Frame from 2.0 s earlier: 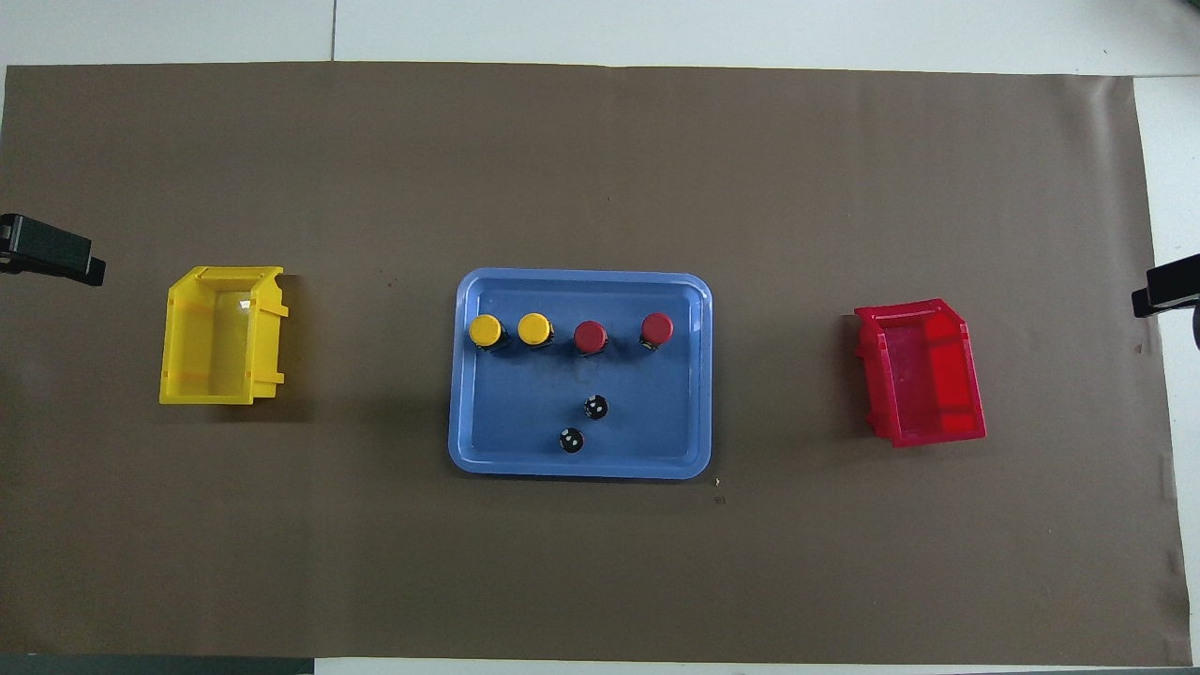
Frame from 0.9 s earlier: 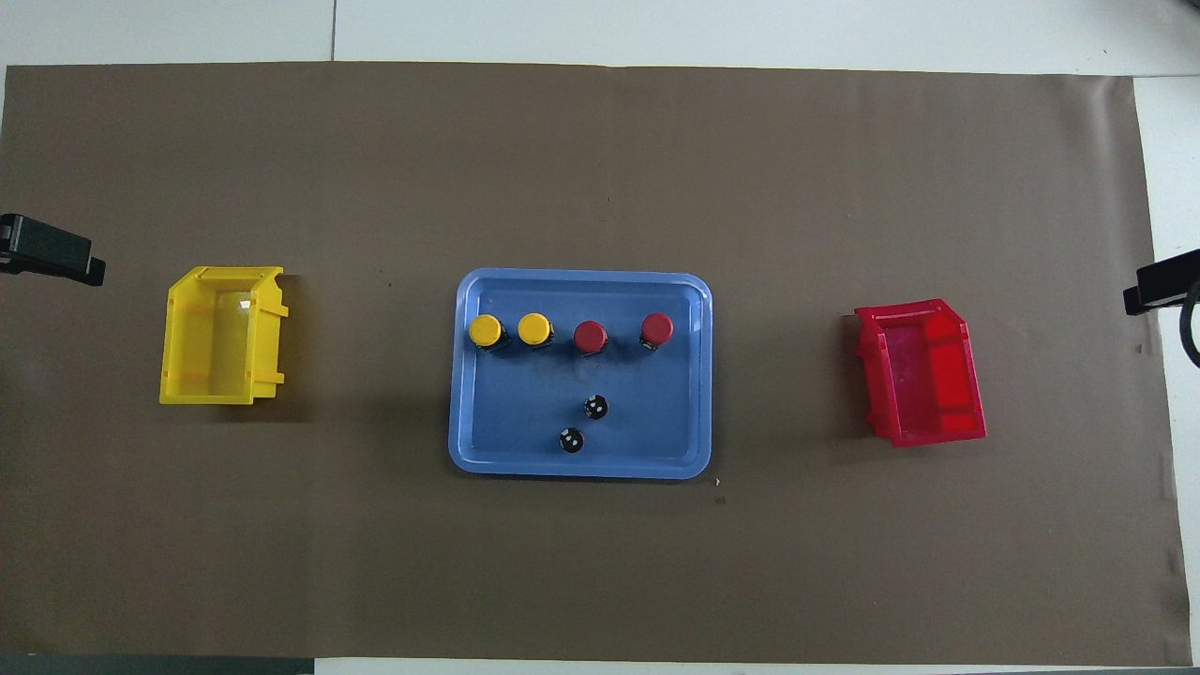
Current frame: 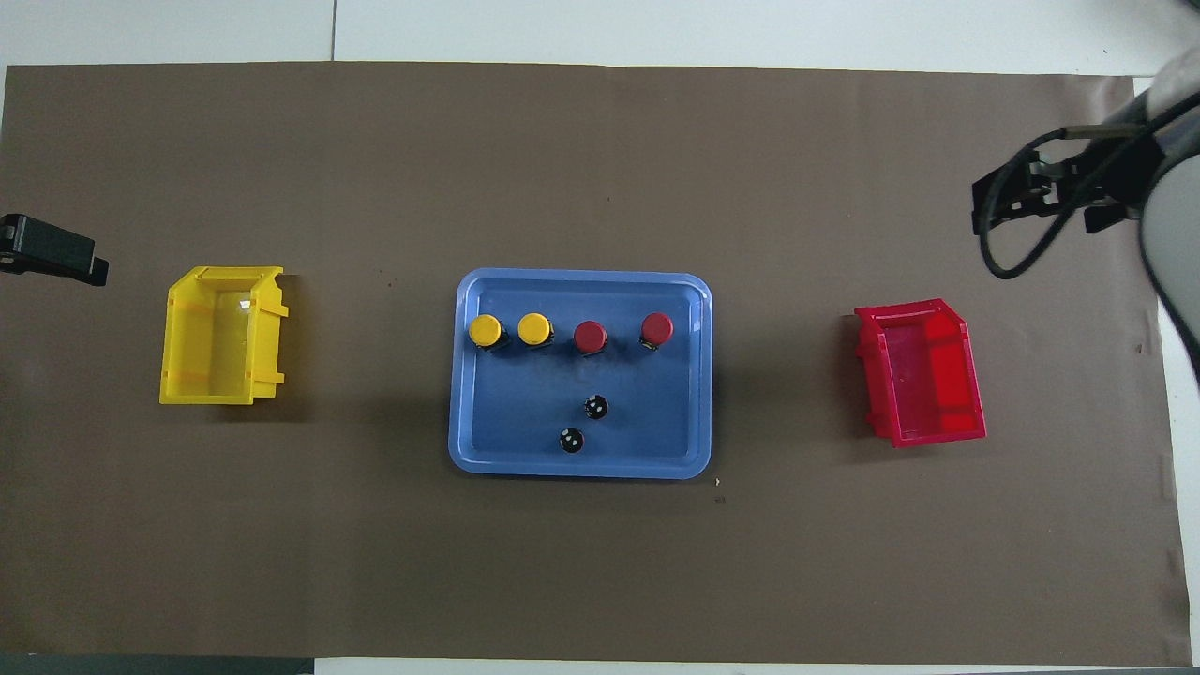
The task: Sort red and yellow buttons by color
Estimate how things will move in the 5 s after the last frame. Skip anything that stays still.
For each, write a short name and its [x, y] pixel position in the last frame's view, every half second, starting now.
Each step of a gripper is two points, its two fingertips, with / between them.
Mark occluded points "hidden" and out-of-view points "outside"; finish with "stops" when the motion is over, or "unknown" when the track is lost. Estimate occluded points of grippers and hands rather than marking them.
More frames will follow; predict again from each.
red button: [656, 330] [656, 330] [656, 330] [656, 330] hidden hidden [698, 315] [886, 312] [975, 359] [952, 382] [936, 401]
robot's left gripper: [94, 272]/outside [89, 272]/outside [73, 272]/outside [72, 272]/outside [72, 272]/outside [72, 267]/outside [58, 260]/outside [153, 248]/[51, 269] [453, 302]/[367, 324] [501, 335]/[435, 349] [505, 320]/[446, 334]
robot's right gripper: [1086, 217]/[981, 219] [771, 232]/[688, 225] [694, 293]/[623, 285] [687, 310]/[623, 304] [677, 321]/[623, 316] [671, 324]/[636, 322] [693, 313]/[662, 312] [923, 286]/[885, 289] [989, 345]/[956, 349] [969, 368]/[937, 372] [947, 383]/[916, 388]

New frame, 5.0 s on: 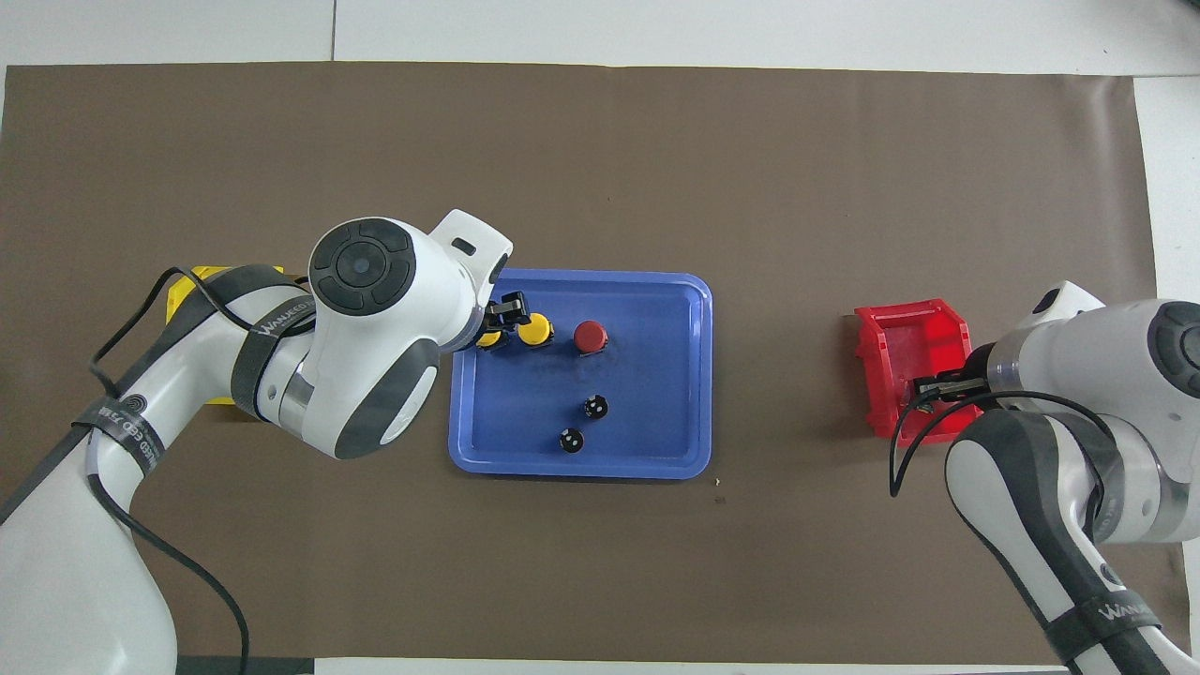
yellow button: [486, 332] [486, 332] hidden hidden [353, 283] [210, 306] [144, 333] [177, 347] [210, 343] [211, 353] [212, 356]
robot's left gripper: [505, 320]/[446, 334] [505, 314]/[449, 329] [510, 322]/[456, 336] [494, 320]/[465, 329] [382, 274]/[346, 286] [134, 274]/[95, 286] [156, 326]/[120, 340] [188, 337]/[153, 345] [221, 339]/[188, 339] [226, 351]/[195, 349] [224, 357]/[194, 355]
robot's right gripper: [947, 383]/[916, 388] [934, 385]/[903, 389] [937, 388]/[902, 394] [953, 376]/[910, 383] [920, 302]/[856, 306] [678, 290]/[611, 282] [612, 309]/[550, 303] [619, 324]/[561, 319] [619, 329]/[566, 325] [614, 334]/[568, 330] [603, 334]/[572, 332]

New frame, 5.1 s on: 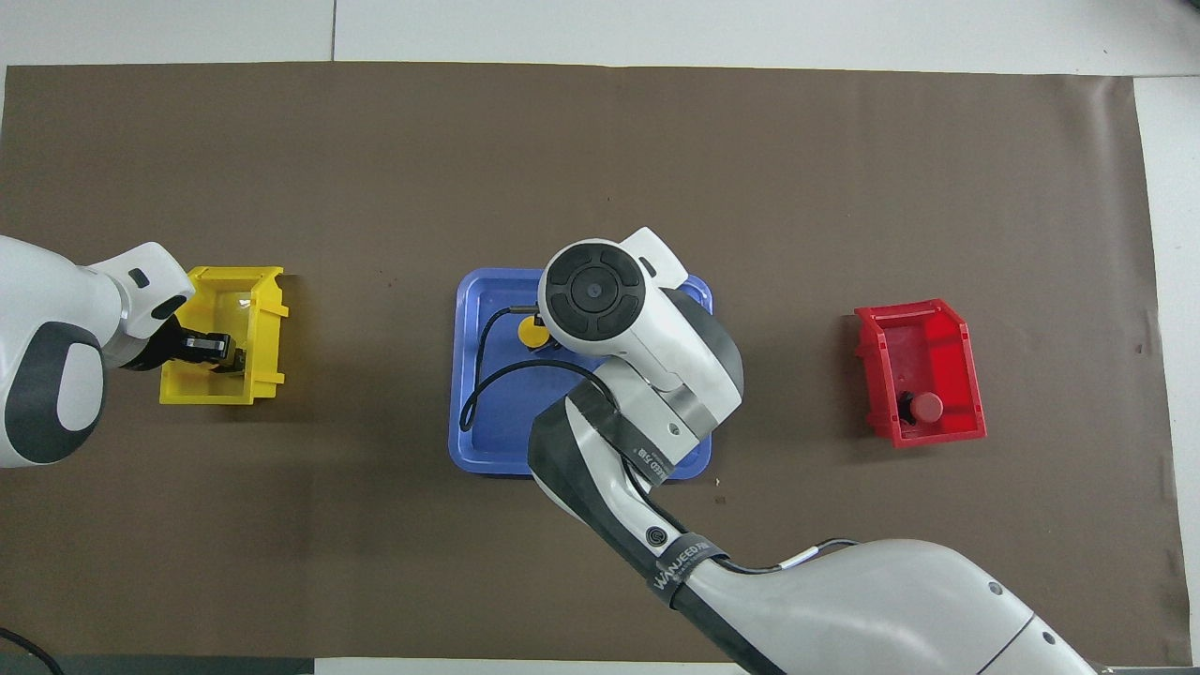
yellow button: [534, 332] [534, 332] [534, 332] [534, 332] [534, 332] hidden hidden [380, 291] [222, 264] [182, 278] [212, 298]
red button: hidden [877, 270] [939, 312] [929, 342] [917, 353] stops
robot's left gripper: [223, 355]/[192, 353] [226, 349]/[176, 348] [271, 308]/[191, 320] [498, 296]/[441, 343] [529, 301]/[486, 352] [550, 315]/[517, 352] [529, 322]/[509, 345] [343, 253]/[318, 278] [217, 246]/[191, 271] [191, 269]/[160, 287] [223, 289]/[195, 306]
robot's right gripper: [611, 325]/[580, 323] [831, 260]/[793, 261] [988, 298]/[956, 304] [957, 332]/[926, 338] [943, 345]/[914, 350] [936, 352]/[907, 356] [948, 340]/[906, 347] [983, 317]/[935, 327] [1198, 308]/[1093, 321] outside/[1140, 313] outside/[1132, 307]

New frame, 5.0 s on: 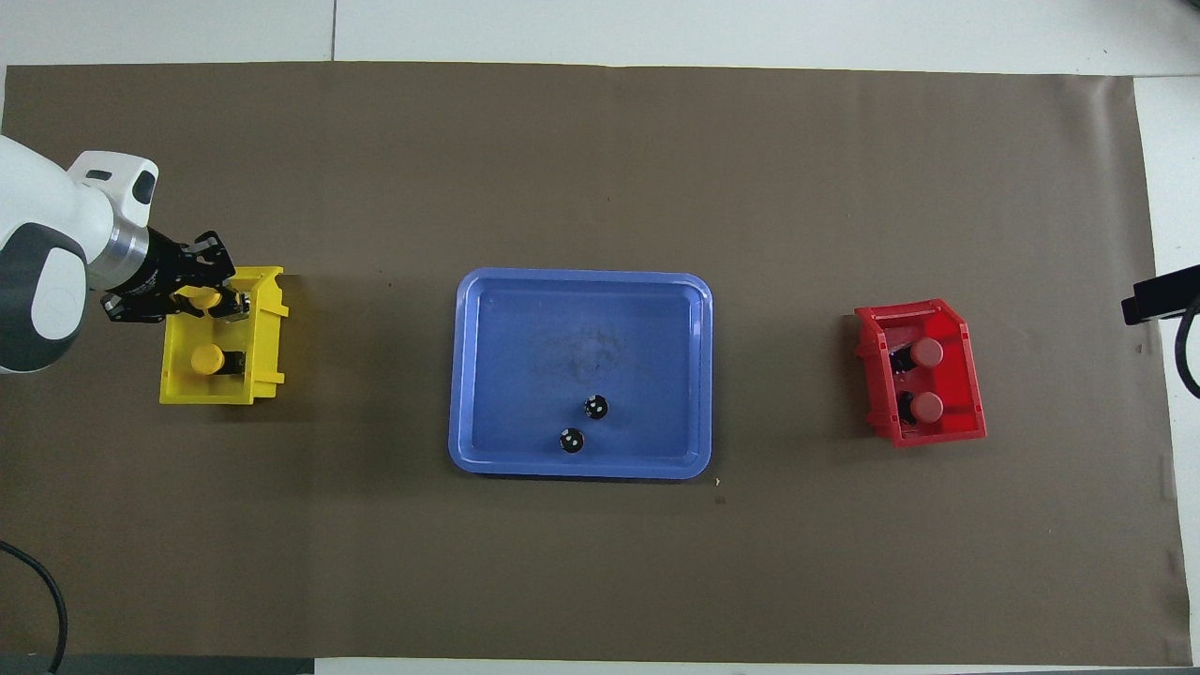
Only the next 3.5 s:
robot's left gripper: [223, 289]/[195, 306] [213, 292]/[186, 310] [228, 299]/[202, 316] [230, 295]/[196, 317] [216, 274]/[155, 312] [196, 264]/[114, 293] [90, 283]/outside [96, 282]/outside

